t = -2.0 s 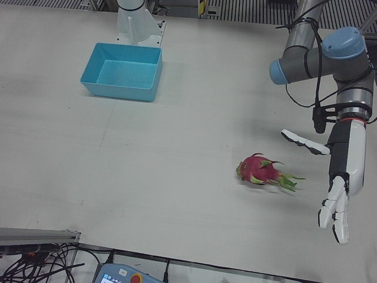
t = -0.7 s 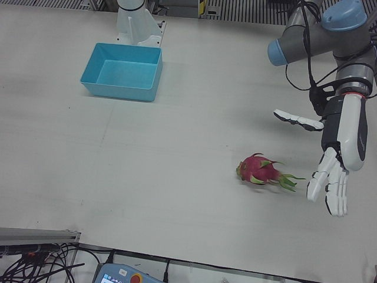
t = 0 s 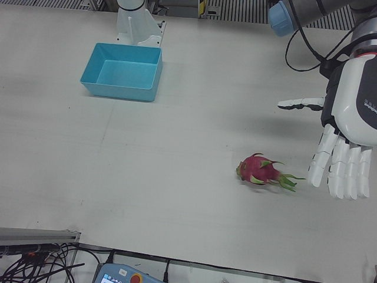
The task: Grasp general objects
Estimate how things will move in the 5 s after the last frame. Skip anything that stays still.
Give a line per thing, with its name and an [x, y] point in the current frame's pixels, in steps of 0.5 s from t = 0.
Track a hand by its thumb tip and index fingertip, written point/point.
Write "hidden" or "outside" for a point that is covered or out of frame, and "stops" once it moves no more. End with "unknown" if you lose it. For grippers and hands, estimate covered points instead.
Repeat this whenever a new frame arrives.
five-fingered robot hand: [279, 105]/[314, 185] [267, 112]/[288, 185] [255, 120]/[262, 186] [248, 127]/[249, 188] [244, 134]/[244, 191] [239, 140]/[238, 194] [238, 142]/[236, 194] [243, 146]/[246, 198] [244, 150]/[250, 194] [244, 154]/[254, 189] [243, 155]/[255, 185]

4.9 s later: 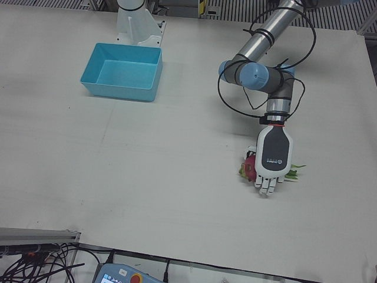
pink dragon fruit: [267, 169] [256, 159] [244, 149] [216, 134] [186, 108] [157, 81] [136, 62] [128, 52] [118, 41] [105, 29] [104, 29]
five-fingered robot hand: [245, 157]/[257, 186] [234, 147]/[247, 178] [222, 135]/[233, 169] [196, 114]/[200, 154] [173, 86]/[168, 121] [149, 58]/[137, 89] [133, 39]/[115, 66] [127, 31]/[108, 56] [118, 22]/[97, 45] [107, 10]/[84, 33] [109, 7]/[83, 31]

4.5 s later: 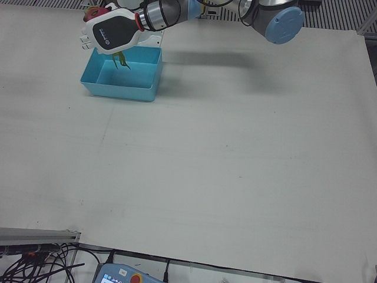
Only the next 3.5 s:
pink dragon fruit: [104, 28] [104, 29] [104, 30] [106, 30] [109, 31] [110, 35] [116, 49] [123, 64]
five-fingered robot hand: [105, 9]/[83, 32] [110, 7]/[83, 31] [114, 5]/[83, 30] [117, 4]/[85, 29] [118, 3]/[88, 29] [115, 2]/[87, 28] [118, 3]/[89, 33] [122, 4]/[91, 39]

